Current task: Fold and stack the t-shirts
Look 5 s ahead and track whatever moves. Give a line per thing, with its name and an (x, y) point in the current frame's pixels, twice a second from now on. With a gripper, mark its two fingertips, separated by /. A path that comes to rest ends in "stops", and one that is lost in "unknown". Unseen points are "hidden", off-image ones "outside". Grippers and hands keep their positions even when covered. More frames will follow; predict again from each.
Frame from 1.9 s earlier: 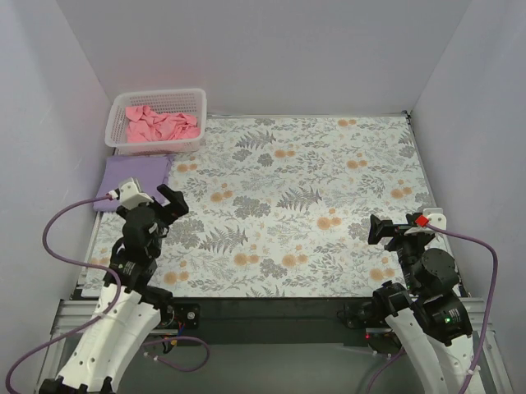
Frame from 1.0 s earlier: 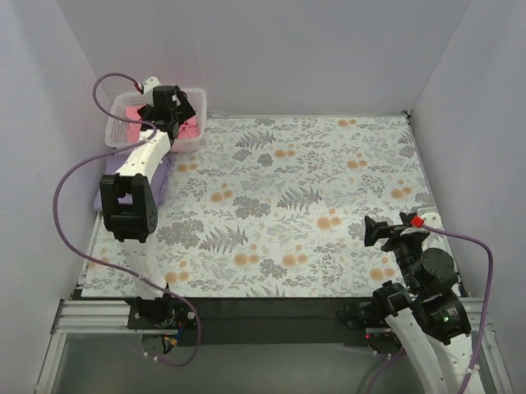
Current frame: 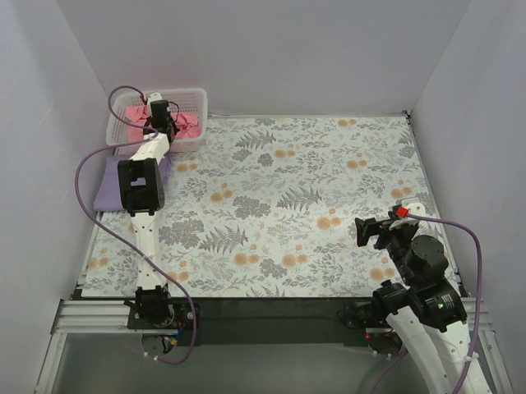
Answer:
pink t-shirt: (159, 125) (195, 79) (259, 132) (277, 218) (277, 218) (277, 218) (277, 218) (278, 216) (279, 212) (279, 208) (276, 207)
robot's left gripper: (168, 129)/(169, 129) (191, 40)/(193, 39) (209, 67)/(225, 68) (190, 194)/(213, 189) (228, 242)/(246, 239) (231, 253)/(244, 252) (238, 253)/(247, 253) (243, 253)/(245, 253) (209, 229)/(211, 228) (213, 217)/(214, 217) (214, 214)/(215, 214)
robot's right gripper: (356, 217)/(387, 211) (360, 217)/(391, 211) (363, 217)/(394, 211) (330, 210)/(355, 201) (305, 228)/(319, 224) (299, 230)/(312, 227) (299, 228)/(312, 225) (298, 227)/(311, 224) (311, 197)/(325, 197) (323, 201)/(338, 202) (319, 218)/(329, 219)

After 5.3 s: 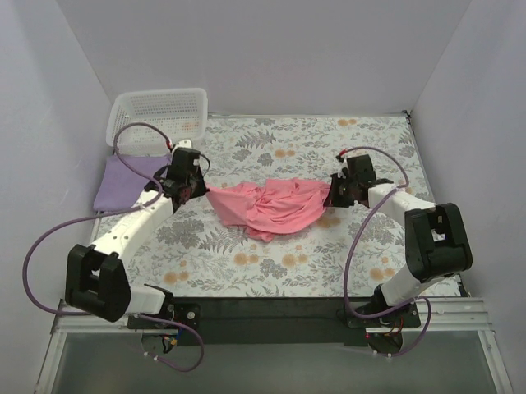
pink t-shirt: (271, 205) (285, 159) (272, 185) (270, 187) (270, 187) (270, 187) (269, 186) (266, 176) (275, 136) (241, 196) (273, 259)
robot's left gripper: (201, 188)/(202, 188) (178, 107)/(179, 106) (187, 199)/(189, 199) (184, 207)/(186, 206) (184, 207)/(186, 206) (184, 207)/(186, 206) (185, 206)/(186, 206) (179, 133)/(180, 132) (99, 88)/(101, 87) (66, 87)/(68, 87) (195, 160)/(196, 159)
robot's right gripper: (325, 202)/(325, 202) (373, 128)/(375, 128) (347, 206)/(361, 208) (326, 227)/(338, 228) (325, 217)/(338, 218) (328, 219)/(336, 220) (329, 217)/(329, 217) (365, 145)/(365, 145) (437, 119)/(437, 119) (456, 134)/(456, 134) (372, 185)/(372, 185)

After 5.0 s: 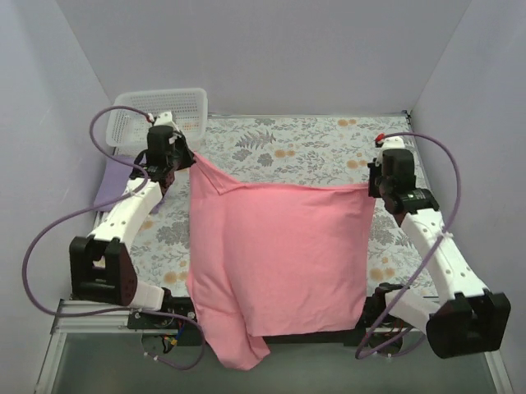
pink t-shirt: (273, 259) (277, 246) (281, 238) (284, 235) (284, 239) (284, 245) stops
robot's left gripper: (191, 153)/(192, 152) (206, 158)/(207, 158) (211, 145)/(212, 144) (210, 157)/(211, 157) (208, 182)/(209, 181) (209, 205)/(210, 205) (209, 206)/(210, 206) (213, 176)/(214, 175) (213, 183)/(214, 182) stops
robot's right gripper: (375, 182)/(375, 182) (370, 176)/(370, 176) (375, 165)/(375, 165) (373, 174)/(373, 174) (377, 186)/(377, 186) (378, 201)/(378, 201) (367, 201)/(379, 203) (285, 194)/(292, 190) (238, 212)/(243, 206) (237, 211)/(240, 207) (239, 207)/(239, 207)

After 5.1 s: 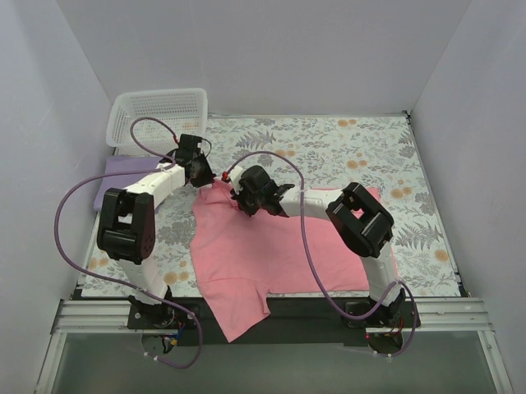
robot's left gripper: (212, 181)/(213, 181) (208, 188)/(209, 187) (210, 212)/(211, 212) (210, 220)/(211, 220) (201, 236)/(211, 230) (192, 206)/(203, 197) (198, 200)/(207, 193) (196, 192)/(197, 192) (192, 191)/(195, 189) (183, 181)/(194, 173) (180, 204)/(191, 196)
robot's right gripper: (239, 207)/(239, 207) (241, 208)/(241, 208) (251, 224)/(251, 224) (254, 225)/(254, 225) (256, 237)/(259, 231) (312, 190)/(321, 186) (358, 191)/(366, 193) (365, 202)/(372, 205) (368, 200)/(376, 203) (378, 204)/(383, 207) (378, 210)/(382, 212)

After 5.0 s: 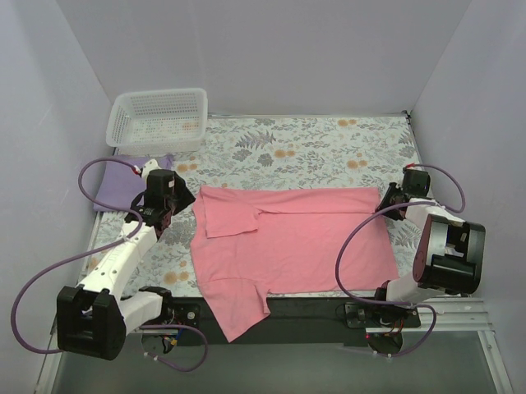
pink t-shirt: (284, 246) (284, 246) (284, 246) (284, 246) (284, 246) (284, 246) (284, 246) (284, 246) (287, 234) (292, 211) (292, 211)
robot's left gripper: (179, 201)/(191, 194) (181, 204)/(193, 197) (182, 204)/(193, 197) (182, 205)/(194, 197) (182, 205)/(194, 197) (182, 204)/(194, 197) (182, 205)/(194, 197) (190, 200)/(201, 194) (205, 196)/(211, 194) (211, 171)/(216, 169) (213, 167)/(225, 162)
robot's right gripper: (378, 210)/(382, 212) (383, 208)/(383, 208) (382, 211)/(382, 211) (378, 210)/(380, 211) (378, 209)/(378, 209) (381, 208)/(381, 208) (386, 210)/(386, 210) (377, 196)/(383, 198) (360, 198)/(365, 200) (364, 177)/(368, 180) (368, 171)/(375, 175)

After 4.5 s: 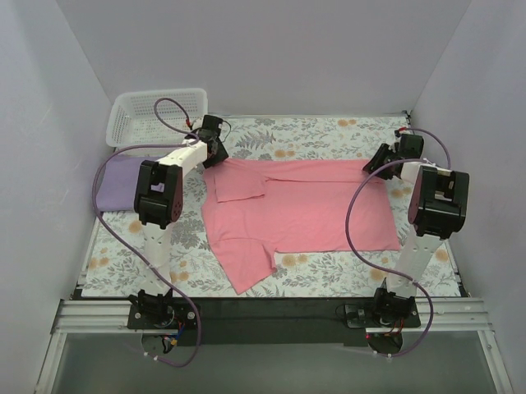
robot's left gripper: (212, 164)/(221, 160) (212, 178)/(226, 173) (201, 239)/(213, 234) (205, 244)/(214, 241) (209, 242)/(211, 241) (208, 244)/(209, 243) (208, 242)/(210, 241) (210, 240)/(211, 239) stops
robot's right gripper: (365, 168)/(370, 171) (370, 180)/(380, 184) (350, 219)/(361, 222) (350, 225)/(361, 228) (354, 227)/(366, 230) (374, 237)/(389, 243) (388, 246)/(400, 254) (392, 246)/(400, 253) (396, 246)/(396, 246) (396, 240)/(396, 240) (397, 231)/(397, 231)

